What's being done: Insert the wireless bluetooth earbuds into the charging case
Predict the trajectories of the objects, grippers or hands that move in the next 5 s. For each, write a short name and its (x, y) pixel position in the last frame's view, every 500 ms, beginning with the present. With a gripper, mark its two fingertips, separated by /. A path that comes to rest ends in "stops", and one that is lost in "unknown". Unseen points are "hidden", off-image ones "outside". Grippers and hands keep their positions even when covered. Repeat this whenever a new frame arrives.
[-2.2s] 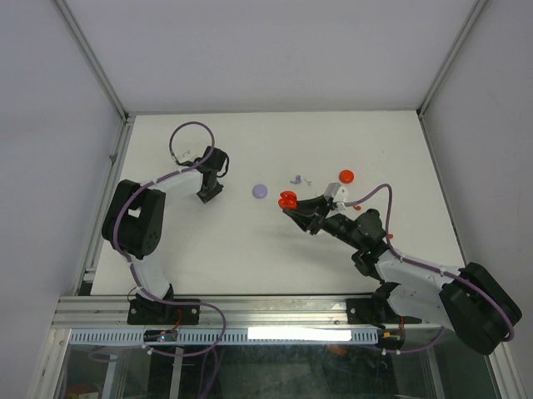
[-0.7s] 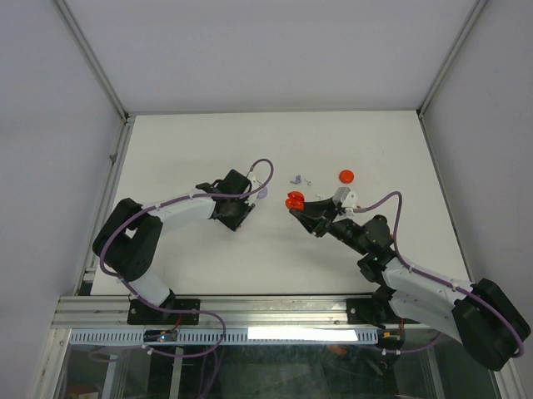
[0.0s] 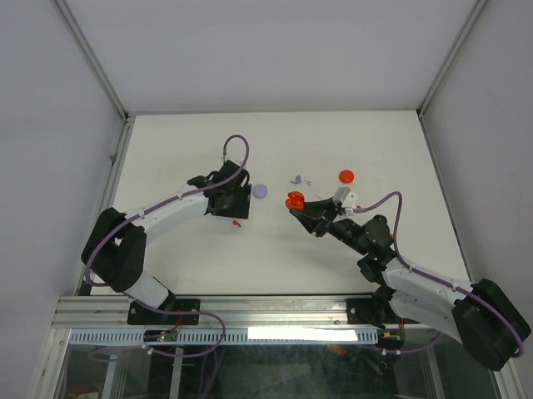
red charging case: (295, 200) (295, 200) (295, 200) (295, 200) (294, 200) (292, 200) (288, 196) (284, 192) stops
red earbud: (236, 223) (236, 223) (236, 223) (237, 223) (239, 216) (242, 195) (251, 182) (264, 180) (274, 184) hidden hidden
robot's left gripper: (229, 215)/(246, 216) (227, 222)/(239, 218) (230, 223)/(239, 219) (232, 224)/(237, 222) (233, 222)/(236, 221) (236, 192)/(239, 191) (245, 172)/(248, 172) (265, 173)/(267, 175) (276, 182)/(278, 184) (279, 182)/(281, 185) (281, 183)/(283, 186)
robot's right gripper: (291, 207)/(294, 203) (291, 207)/(294, 203) (291, 207)/(294, 203) (291, 207)/(294, 203) (290, 209)/(294, 204) (289, 208)/(292, 203) (284, 204)/(287, 200) (279, 199)/(282, 194) stops

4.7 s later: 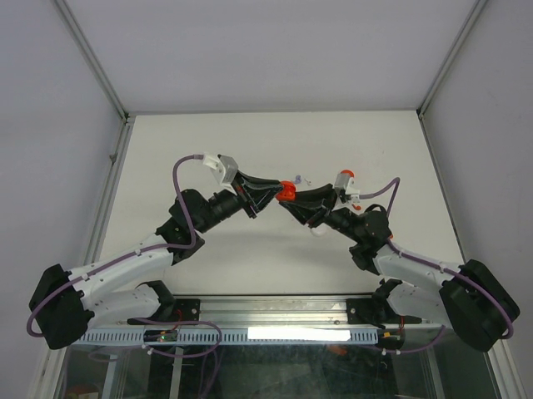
red charging case: (286, 190) (286, 190) (287, 190) (287, 192) (283, 197) (281, 205) (280, 205) (280, 207) (280, 214) (282, 225) (287, 241)
robot's left gripper: (281, 183)/(283, 186) (281, 184)/(283, 187) (276, 184)/(285, 195) (269, 175)/(284, 190) (281, 191)/(291, 204) (282, 187)/(286, 200) (280, 193)/(285, 204) (282, 199)/(285, 209) (281, 198)/(282, 210) (247, 185)/(269, 190) (199, 168)/(231, 169)
robot's right gripper: (281, 198)/(283, 193) (281, 198)/(283, 192) (281, 197)/(284, 192) (281, 201)/(284, 195) (278, 206)/(280, 200) (276, 213)/(277, 207) (276, 214)/(277, 208) (276, 213)/(277, 208) (275, 217)/(276, 212) (280, 228)/(283, 224) (285, 250)/(289, 249)

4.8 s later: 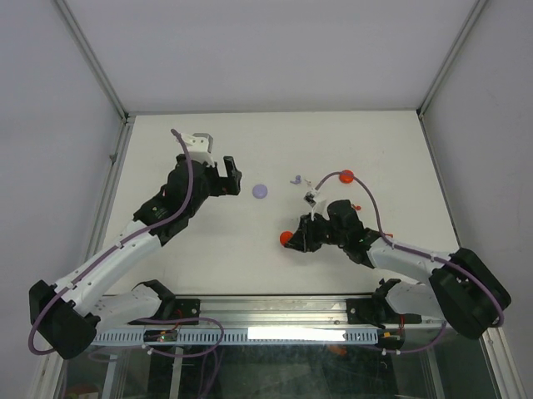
red charging case: (346, 176) (346, 176) (346, 176) hidden (346, 176) (346, 176) (346, 177) (343, 179) hidden (284, 182) hidden
robot's left gripper: (210, 172)/(241, 174) (186, 171)/(218, 169) (182, 170)/(214, 168) (177, 170)/(209, 166) (171, 170)/(203, 164) (159, 170)/(189, 161) (166, 170)/(195, 163) (176, 172)/(203, 165) (190, 172)/(215, 169) (204, 184)/(225, 181) (224, 191)/(240, 189)
robot's right gripper: (285, 244)/(288, 243) (283, 250)/(288, 249) (289, 244)/(302, 241) (311, 204)/(334, 203) (334, 179)/(358, 183) (338, 169)/(361, 174) (337, 174)/(355, 177) (339, 175)/(352, 176) (313, 173)/(326, 170) (280, 184)/(290, 173) (262, 205)/(265, 189)

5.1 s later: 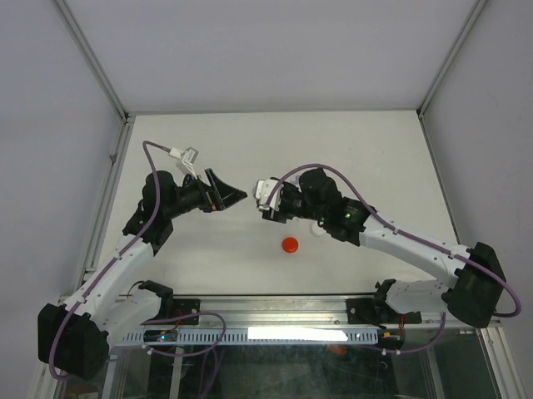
robot's left gripper: (232, 195)/(246, 194) (251, 203)/(258, 203) (259, 209)/(262, 209) (258, 208)/(260, 209) (251, 204)/(253, 207) (251, 200)/(253, 204) (252, 200)/(253, 205) (253, 203)/(254, 208) (255, 209)/(257, 219) stops
robot's right gripper: (260, 208)/(263, 191) (257, 212)/(259, 195) (257, 218)/(258, 201) (260, 224)/(260, 199) (270, 214)/(273, 189) (264, 212)/(264, 194) (259, 205)/(259, 193) (260, 206)/(259, 202) (262, 205)/(262, 202) (263, 212)/(263, 208) (261, 211)/(261, 207)

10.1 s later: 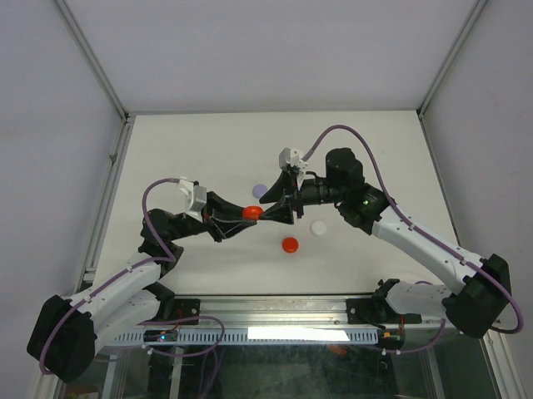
red earbud: hidden hidden hidden hidden hidden (356, 207) (355, 206) (346, 203) (343, 204) hidden hidden
robot's right gripper: (259, 215)/(259, 201) (259, 210)/(260, 196) (263, 207)/(267, 190) (303, 190)/(323, 182) (351, 203)/(369, 209) (356, 206)/(366, 212) (355, 202)/(362, 207) (347, 198)/(353, 201) (343, 201)/(350, 203) stops

